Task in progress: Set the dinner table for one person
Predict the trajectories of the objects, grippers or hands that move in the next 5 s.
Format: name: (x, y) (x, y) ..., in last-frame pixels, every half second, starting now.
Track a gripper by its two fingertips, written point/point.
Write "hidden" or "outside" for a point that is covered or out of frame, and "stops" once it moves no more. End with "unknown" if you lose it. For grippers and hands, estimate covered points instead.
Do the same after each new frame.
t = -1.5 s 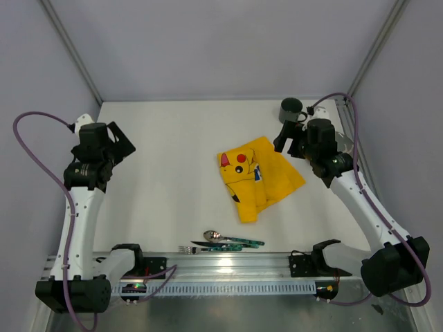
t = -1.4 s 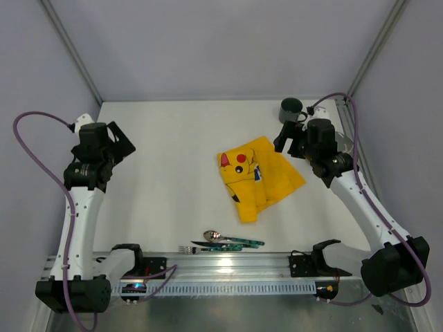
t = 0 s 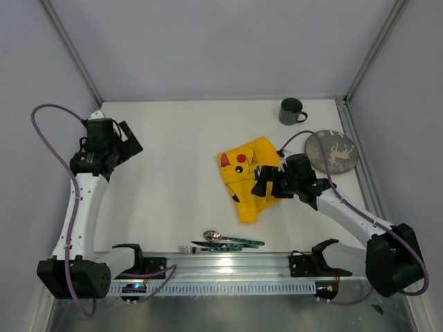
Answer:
yellow Pikachu cloth placemat: (258, 177) (257, 177) (256, 177) (256, 177) (256, 177) (256, 177) (255, 177) (255, 178) (251, 181) (242, 183) (241, 183)
robot's left gripper: (114, 160)/(137, 146) (117, 162)/(140, 148) (116, 162)/(139, 148) (115, 162)/(138, 149) (121, 164)/(143, 151) (123, 165)/(146, 153) stops
robot's right gripper: (252, 192)/(271, 193) (250, 196)/(269, 199) (245, 191)/(259, 192) (242, 191)/(256, 192) (253, 175)/(271, 177) (245, 183)/(261, 184) (239, 168)/(252, 167) (243, 174)/(244, 174) (226, 166)/(226, 166) (193, 177)/(202, 173) (215, 192)/(225, 188)

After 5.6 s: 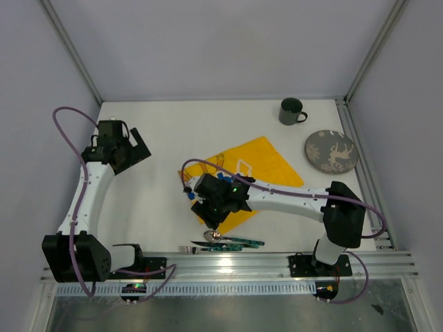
yellow Pikachu cloth placemat: (241, 183) (241, 183) (241, 183) (241, 183) (241, 183) (241, 183) (241, 183) (236, 176) (229, 168) stops
robot's left gripper: (125, 167)/(147, 155) (126, 167)/(148, 155) (125, 167)/(148, 155) (125, 167)/(147, 154) (125, 167)/(147, 155) (125, 168)/(147, 155) (125, 168)/(147, 155) (127, 170)/(149, 156) (132, 175)/(152, 161) (134, 177)/(155, 163) (136, 178)/(156, 164)
robot's right gripper: (209, 225)/(217, 215) (205, 227)/(210, 215) (201, 224)/(206, 212) (203, 227)/(208, 216) (201, 222)/(202, 221) (201, 206)/(201, 206) (199, 162)/(199, 162) (217, 107)/(217, 107) (174, 114)/(174, 113) (159, 132)/(169, 120) (198, 151)/(212, 141)

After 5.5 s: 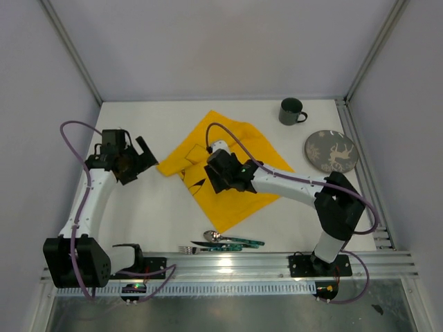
yellow Pikachu cloth placemat: (228, 170) (227, 172) (225, 174) (224, 175) (224, 175) (224, 175) (224, 175) (223, 179) stops
robot's left gripper: (137, 177)/(157, 163) (135, 170)/(156, 156) (132, 167)/(153, 153) (128, 167)/(149, 153) (123, 168)/(145, 154) (124, 168)/(146, 154) (124, 168)/(146, 154) (124, 168)/(146, 154) (125, 168)/(147, 155) (125, 168)/(147, 154) (129, 169)/(150, 155)
robot's right gripper: (217, 184)/(232, 176) (213, 202)/(228, 195) (204, 206)/(218, 199) (190, 210)/(204, 204) (182, 201)/(195, 195) (237, 170)/(253, 168) (237, 180)/(253, 178) (234, 191)/(251, 191) (228, 211)/(245, 213) (206, 170)/(222, 168) (211, 144)/(227, 141)

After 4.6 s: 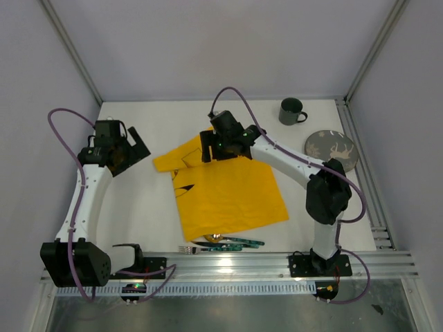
robot's left gripper: (126, 168)/(147, 154) (129, 170)/(150, 156) (129, 173)/(150, 158) (127, 175)/(148, 159) (124, 174)/(144, 156) (125, 176)/(143, 156) (132, 173)/(149, 154) (137, 172)/(154, 154) (145, 174)/(160, 159) (155, 162)/(156, 161) (156, 141)/(156, 141)
robot's right gripper: (204, 160)/(221, 157) (209, 146)/(225, 143) (200, 137)/(215, 133) (207, 131)/(221, 128) (226, 129)/(241, 128) (226, 133)/(239, 133) (232, 130)/(247, 130) (224, 122)/(238, 120) (225, 128)/(240, 125) (229, 131)/(243, 128) (230, 139)/(245, 136)

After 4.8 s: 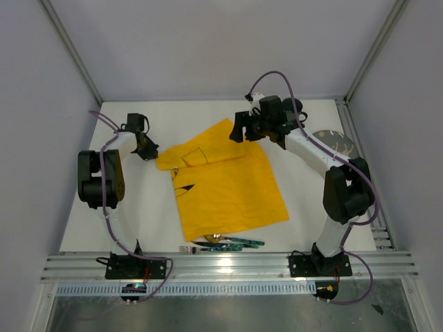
yellow Pikachu cloth placemat: (222, 181) (222, 176) (221, 176) (221, 176) (221, 176) (221, 176) (216, 175) (209, 177) stops
robot's left gripper: (156, 157)/(156, 157) (158, 121)/(158, 121) (156, 129)/(172, 117) (156, 127)/(175, 117) (185, 166)/(205, 160) (185, 166)/(204, 159) (178, 167)/(198, 161) (160, 174)/(179, 167) (162, 154)/(183, 146) (172, 142)/(192, 134) (174, 141)/(195, 132)
robot's right gripper: (230, 137)/(245, 134) (232, 143)/(246, 140) (235, 143)/(250, 140) (240, 158)/(255, 155) (240, 164)/(254, 161) (241, 163)/(255, 160) (241, 163)/(256, 160) (241, 162)/(255, 159) (234, 146)/(249, 143) (224, 145)/(237, 141) (209, 136)/(219, 134)

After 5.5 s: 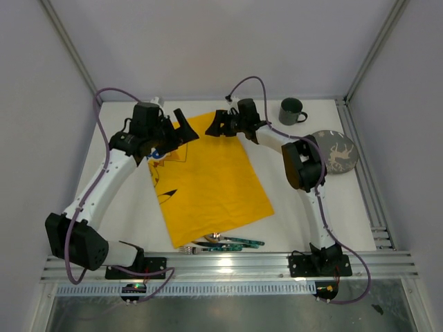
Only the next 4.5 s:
yellow Pikachu cloth placemat: (206, 178) (206, 178) (207, 178) (216, 175) (223, 172) stops
robot's left gripper: (178, 146)/(198, 136) (178, 142)/(197, 130) (178, 143)/(197, 131) (177, 142)/(196, 131) (177, 144)/(196, 133) (176, 149)/(196, 138) (180, 157)/(199, 147) (193, 139)/(212, 130) (202, 144)/(219, 135) (203, 144)/(220, 134)
robot's right gripper: (205, 134)/(216, 133) (208, 136)/(221, 136) (211, 137)/(223, 137) (228, 136)/(241, 137) (241, 134)/(254, 137) (244, 130)/(258, 132) (239, 117)/(251, 119) (221, 131)/(229, 135) (226, 130)/(235, 132) (228, 129)/(239, 130)

